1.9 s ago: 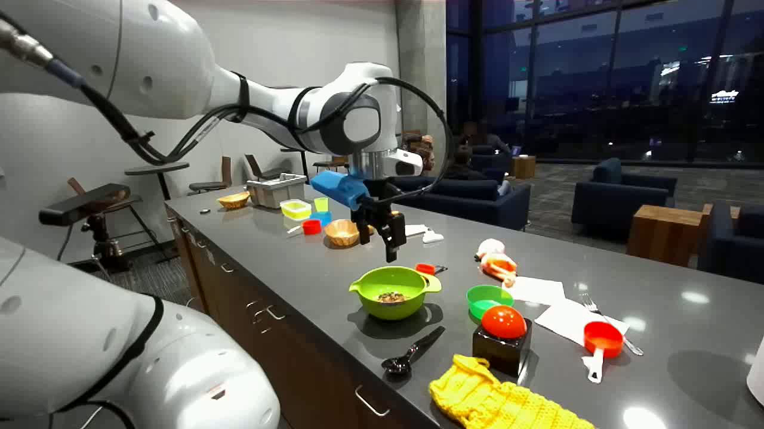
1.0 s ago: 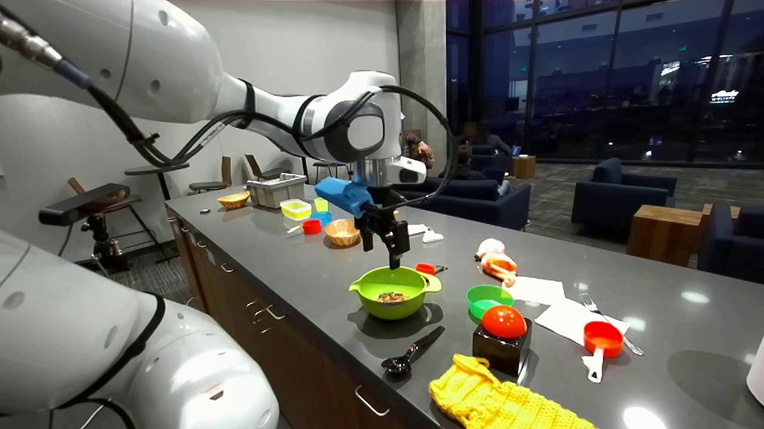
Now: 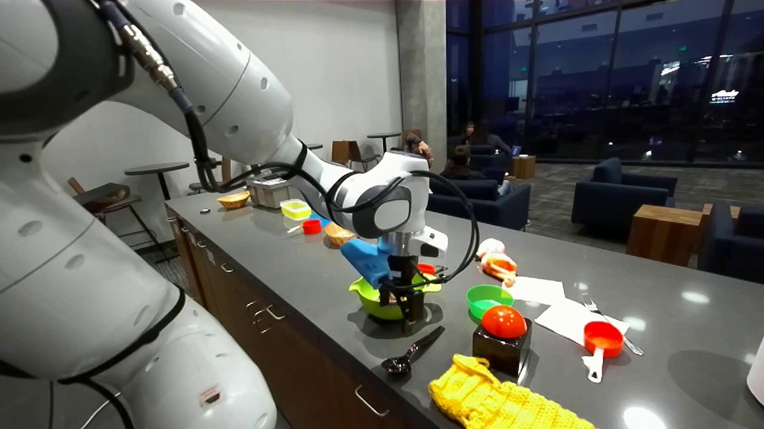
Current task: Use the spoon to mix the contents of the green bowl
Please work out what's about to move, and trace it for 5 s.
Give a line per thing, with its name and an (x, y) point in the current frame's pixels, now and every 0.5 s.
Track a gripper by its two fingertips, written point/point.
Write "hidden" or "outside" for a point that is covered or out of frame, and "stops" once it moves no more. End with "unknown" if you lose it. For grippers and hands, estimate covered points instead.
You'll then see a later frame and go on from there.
gripper: (407, 330)/(386, 307) (408, 333)/(385, 310) (418, 348)/(390, 327) (438, 354)/(407, 333) (439, 343)/(410, 320) (435, 346)/(408, 321) (434, 355)/(409, 327) (428, 354)/(404, 325) (430, 358)/(407, 331) (433, 363)/(410, 339) (433, 366)/(415, 348)

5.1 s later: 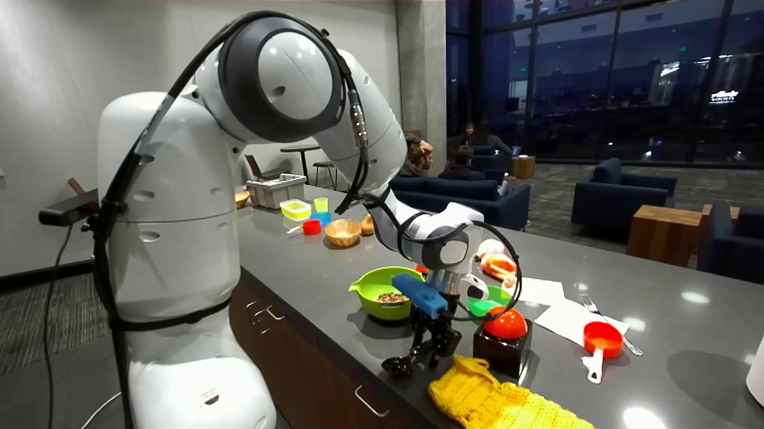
black spoon: (411, 353) (411, 358) (409, 341) (407, 312) (403, 271) (395, 263) (389, 276) (395, 284) stops
gripper: (433, 366)/(416, 350) (431, 366)/(425, 360) (419, 359)/(413, 354) (424, 312)/(417, 309) (417, 272)/(411, 268) (403, 264)/(398, 260) (399, 274)/(393, 269) (409, 279)/(391, 268) (412, 270)/(384, 256) (410, 272)/(381, 257) (420, 269)/(392, 256)

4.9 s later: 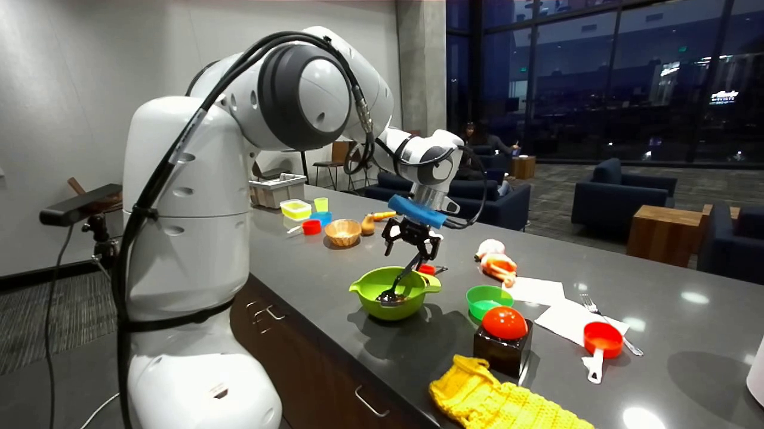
gripper: (417, 270)/(388, 256) (432, 259)/(406, 250) (433, 255)/(409, 250) (441, 257)/(418, 251) (413, 267)/(393, 258) (406, 271)/(387, 262) (406, 272)/(386, 264) (408, 272)/(386, 266) (414, 270)/(391, 264) (409, 271)/(396, 268) (403, 270)/(403, 270)

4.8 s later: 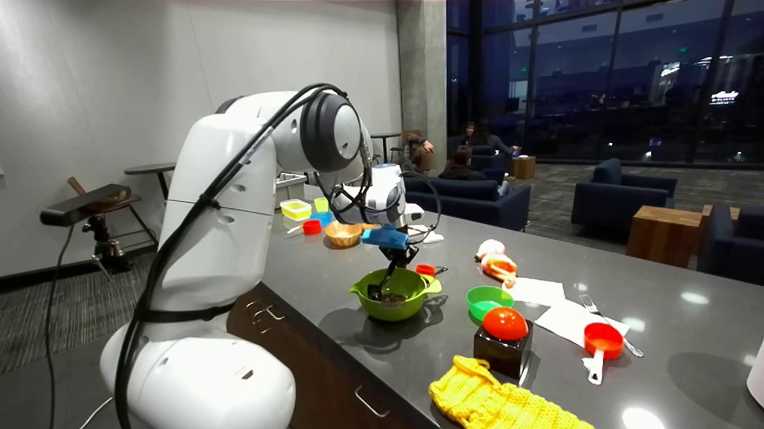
gripper: (405, 271)/(400, 270) (403, 269)/(403, 269) (406, 259)/(406, 259) (409, 261)/(403, 260) (408, 266)/(389, 264) (411, 267)/(387, 262) (411, 266)/(387, 262) (411, 266)/(387, 262) (409, 264)/(385, 260) (407, 266)/(382, 263) (406, 266)/(380, 265)

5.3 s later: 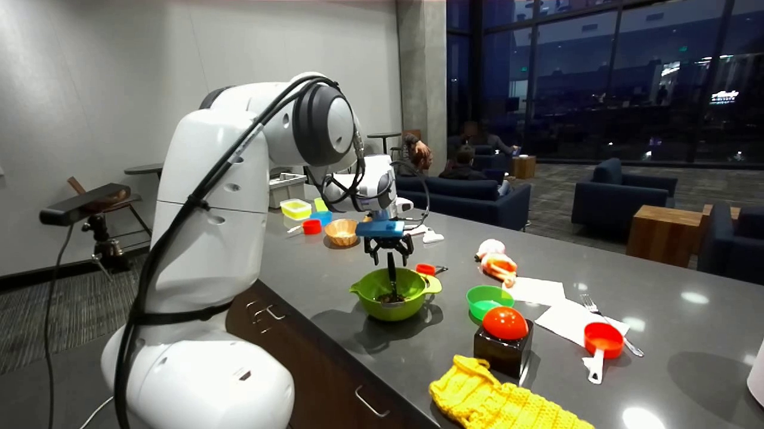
gripper: (405, 265)/(379, 264) (401, 270)/(381, 269) (393, 273)/(389, 273) (391, 272)/(391, 272) (393, 263)/(393, 263) (396, 258)/(396, 258) (401, 253)/(401, 253) (408, 251)/(408, 251) (412, 257)/(412, 257) (405, 257)/(405, 257) (404, 249)/(403, 249)

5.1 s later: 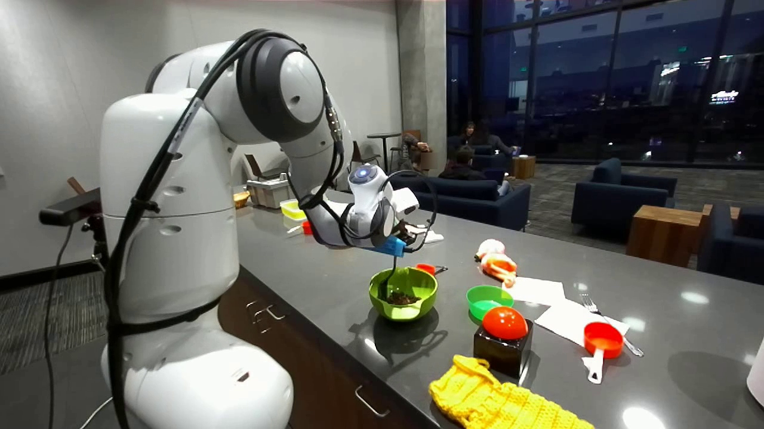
black spoon: (388, 276) (395, 276) (406, 279) (412, 284) (413, 286) (407, 285) stops
gripper: (404, 248)/(403, 248) (410, 246)/(410, 246) (425, 252)/(425, 252) (434, 259)/(434, 259) (428, 264)/(428, 264) (421, 261)/(417, 260) (420, 254)/(403, 251) (416, 255)/(391, 253) (407, 248)/(383, 249) (406, 240)/(383, 240) (408, 238)/(386, 234)

